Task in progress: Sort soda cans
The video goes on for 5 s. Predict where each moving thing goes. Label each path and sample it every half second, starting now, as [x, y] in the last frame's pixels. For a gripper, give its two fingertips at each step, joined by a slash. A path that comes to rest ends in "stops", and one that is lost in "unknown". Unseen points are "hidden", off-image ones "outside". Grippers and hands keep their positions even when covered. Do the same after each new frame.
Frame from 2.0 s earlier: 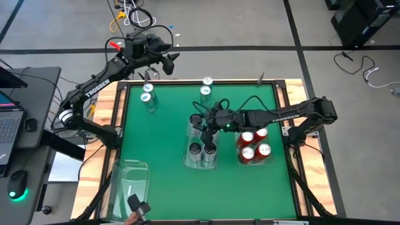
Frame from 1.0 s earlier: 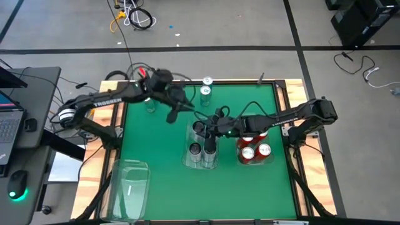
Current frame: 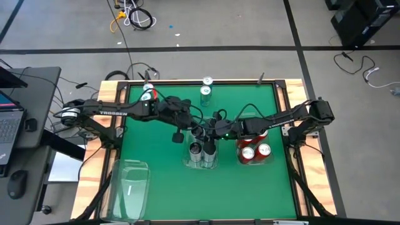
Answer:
clear plastic tray: [127, 191] [127, 191] [127, 191] [127, 191] [127, 191] [127, 191] [127, 191] [127, 191] [127, 191] [126, 191] [133, 178]
robot's left gripper: [198, 126]/[198, 127] [197, 128]/[197, 128] [197, 125]/[197, 125] [193, 126]/[193, 126] [186, 119]/[186, 119] [161, 138]/[161, 138] [144, 151]/[144, 151] [142, 153]/[142, 159] [143, 155]/[143, 162] [144, 156]/[143, 163] [146, 154]/[145, 159]
robot's right gripper: [196, 136]/[199, 127] [196, 134]/[200, 122] [200, 129]/[203, 117] [207, 135]/[209, 125] [221, 115]/[224, 109] [222, 116]/[225, 110] [222, 119]/[224, 113] stops

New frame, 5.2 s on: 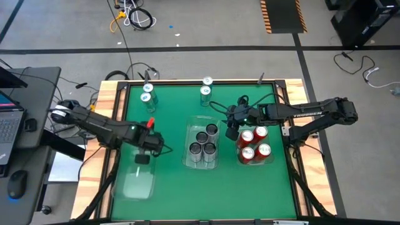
clear plastic tray: [136, 173] [151, 154] [162, 142] stops
robot's left gripper: [151, 144]/[151, 144] [168, 119]/[168, 120] [170, 112]/[170, 115] [159, 101]/[164, 108] [144, 96]/[152, 103] [140, 94]/[149, 101] [141, 95]/[149, 101] [141, 94]/[149, 100] [144, 93]/[152, 99] [142, 95]/[148, 100] [141, 85]/[148, 91]

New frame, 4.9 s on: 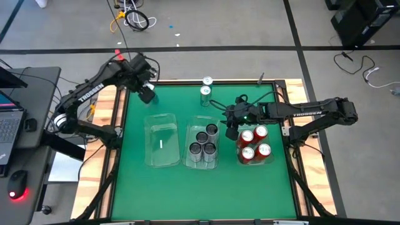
teal soda can: [149, 93] [154, 105] [156, 140] [155, 151] [155, 156] [155, 157] stops
robot's left gripper: [140, 87]/[146, 93] [149, 96]/[154, 104] [151, 132]/[153, 141] [150, 149]/[151, 158] [152, 148]/[154, 157] [152, 150]/[154, 161] [151, 151]/[153, 163] [152, 141]/[155, 154] [153, 109]/[156, 115] [149, 91]/[149, 91] [145, 86]/[151, 95]

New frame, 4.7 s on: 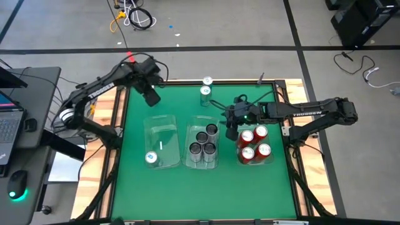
teal soda can: hidden [151, 94] [151, 94] [155, 89] [159, 84] [162, 103] [156, 122] [153, 134] [154, 140] [152, 145] [151, 147]
robot's left gripper: [148, 89]/[151, 93] [144, 85]/[151, 94] [145, 84]/[153, 91] [146, 84]/[152, 91] [154, 78]/[159, 85] [158, 96]/[162, 104] [150, 117]/[155, 125] [145, 131]/[149, 138] [148, 135]/[153, 143] [147, 138]/[152, 146] [146, 141]/[153, 151]

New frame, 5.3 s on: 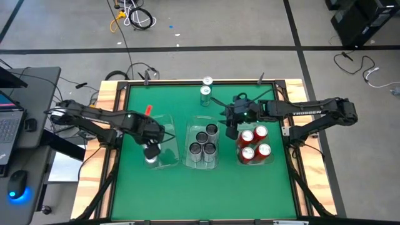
robot's left gripper: [147, 138]/[153, 149] [160, 125]/[164, 134] [181, 126]/[181, 127] [173, 118]/[173, 118] [170, 118]/[170, 118] [170, 116]/[170, 117] [170, 117]/[170, 117] [170, 117]/[170, 117] [170, 117]/[170, 117] [170, 115]/[170, 115] [168, 108]/[169, 108]
robot's right gripper: [219, 121]/[221, 115] [213, 103]/[216, 97] [205, 98]/[209, 92] [199, 96]/[209, 87] [201, 95]/[211, 87] [202, 94]/[213, 86] [199, 96]/[209, 87] [201, 92]/[211, 83] [201, 93]/[211, 85] [201, 93]/[207, 88] [200, 91]/[205, 84]

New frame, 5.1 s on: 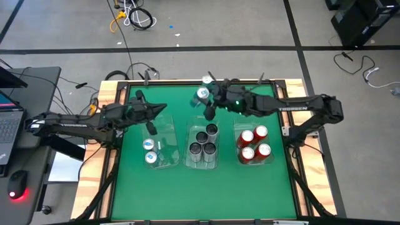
teal soda can: [199, 97] [184, 122] [171, 144] [168, 149] [168, 151] [169, 153] stops
robot's left gripper: [167, 104]/[167, 105] [157, 99]/[158, 99] [156, 99]/[156, 99] [157, 99]/[157, 99] stops
robot's right gripper: [199, 96]/[204, 88] [179, 123]/[182, 114] [169, 145]/[170, 136] [165, 151]/[167, 141] [166, 155]/[168, 146] [167, 156]/[168, 145] [166, 158]/[168, 146] [164, 157]/[166, 142] [177, 120]/[181, 109] [203, 89]/[205, 84] [203, 84]/[211, 75]

